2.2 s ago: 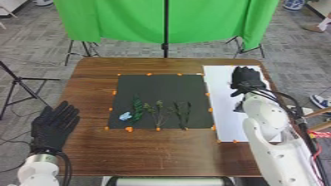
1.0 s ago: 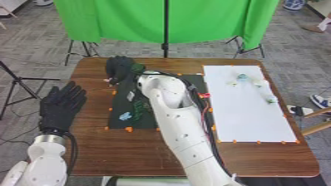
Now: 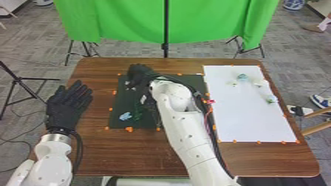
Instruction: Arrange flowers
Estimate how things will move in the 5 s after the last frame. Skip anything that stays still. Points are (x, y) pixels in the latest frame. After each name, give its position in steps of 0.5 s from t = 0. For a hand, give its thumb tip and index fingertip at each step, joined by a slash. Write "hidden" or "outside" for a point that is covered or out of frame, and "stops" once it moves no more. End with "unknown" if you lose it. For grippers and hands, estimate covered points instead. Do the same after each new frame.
pink flower: (130, 84) (138, 95) (149, 92) (156, 84) hidden hidden hidden hidden (148, 83) stops
green fern leaf: (137, 110) (139, 108) (146, 105) (149, 101) (150, 100) (149, 101) (149, 101) hidden hidden hidden hidden
left hand: (63, 86)/(79, 80) (61, 88)/(78, 82) (62, 90)/(79, 85) (62, 92)/(80, 88) (62, 93)/(79, 89) (62, 94)/(79, 89) (63, 94)/(79, 90) (63, 97)/(79, 92) (62, 99)/(79, 95) (62, 101)/(79, 97) (61, 102)/(78, 98)
right hand: (128, 87)/(129, 81) (133, 99)/(135, 91) (144, 96)/(146, 88) (152, 86)/(153, 78) (156, 84)/(156, 77) (149, 85)/(151, 75) (145, 87)/(147, 74) (143, 92)/(145, 78) (140, 99)/(142, 84) (137, 103)/(140, 87) (134, 105)/(138, 89)

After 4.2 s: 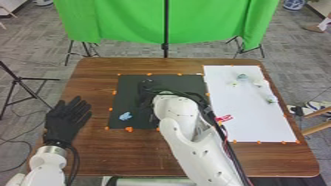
right hand: (139, 102)/(141, 86) (136, 104)/(139, 88) (133, 105)/(137, 90) (130, 106)/(136, 92) (132, 112)/(137, 96) (131, 116)/(137, 100) (128, 121)/(133, 105) (124, 125)/(130, 110) (135, 99)/(142, 87) (145, 77)/(152, 69) (149, 72)/(148, 68)

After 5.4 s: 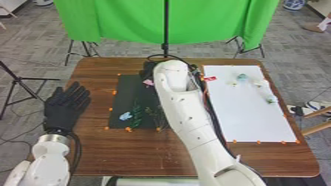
pink flower: (148, 83) (148, 84) (147, 90) (139, 93) stops
pale blue round flower: (272, 99) (272, 99) (272, 99) (272, 99) (272, 99) (272, 99) hidden hidden (272, 99) hidden (227, 71)
left hand: (59, 87)/(77, 82) (61, 97)/(78, 92) (61, 97)/(78, 92) (62, 98)/(79, 93) (59, 100)/(76, 95) (56, 102)/(74, 97) (50, 103)/(68, 97) (47, 103)/(65, 97) (49, 105)/(67, 98) (52, 107)/(70, 102) (53, 107)/(70, 102)
right hand: (144, 81)/(141, 74) (144, 88)/(144, 81) (141, 92)/(137, 86) (132, 95)/(128, 90) (153, 82)/(145, 77) (174, 69)/(162, 64) (216, 69)/(202, 65) (255, 90)/(245, 85) (273, 99)/(265, 95) (269, 107)/(263, 104) (238, 87)/(239, 80)

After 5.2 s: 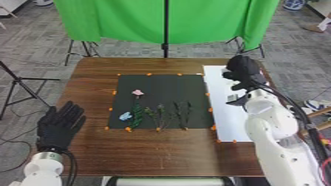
pale blue round flower: (227, 71) (194, 83) (161, 95) (149, 101) (150, 103) (151, 105) stops
cream daisy: (234, 84) (234, 84) (234, 84) (234, 84) (234, 84) (234, 84) (234, 84) hidden hidden hidden (203, 92)
right hand: (223, 75)/(228, 67) (191, 87)/(193, 78) (159, 98)/(158, 90) (146, 104)/(144, 94) (146, 107)/(144, 94) (165, 104)/(162, 93) (215, 94)/(209, 89) (232, 90)/(226, 88) (229, 92)/(224, 90) (225, 93)/(222, 89) (201, 95)/(198, 88)

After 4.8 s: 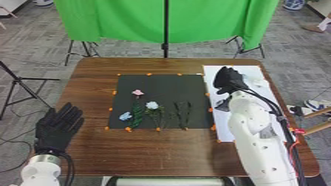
cream daisy: (219, 89) (177, 96) (173, 103) (169, 109) (170, 111) (171, 114) stops
white ruffled flower: (261, 84) (261, 84) (261, 84) (261, 84) (261, 84) (261, 84) (261, 84) hidden hidden (243, 87) (223, 88)
right hand: (216, 93)/(215, 86) (177, 99)/(173, 92) (173, 105)/(169, 99) (169, 111)/(164, 105) (166, 111)/(164, 104) (161, 108)/(162, 97) (208, 85)/(204, 77) (253, 78)/(250, 74) (248, 88)/(252, 82) (241, 92)/(244, 84) (218, 92)/(219, 84)

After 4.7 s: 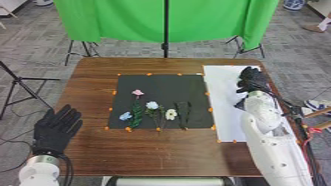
white ruffled flower: (243, 87) (210, 88) (177, 89) (182, 94) (182, 98) (180, 101) (177, 101) stops
right hand: (237, 91)/(238, 84) (206, 92)/(206, 84) (175, 92)/(173, 84) (178, 99)/(177, 89) (178, 103)/(178, 93) (177, 104)/(175, 93) (175, 103)/(172, 91) (178, 101)/(175, 89) (199, 83)/(200, 70) (241, 79)/(239, 73) (237, 86)/(235, 81)

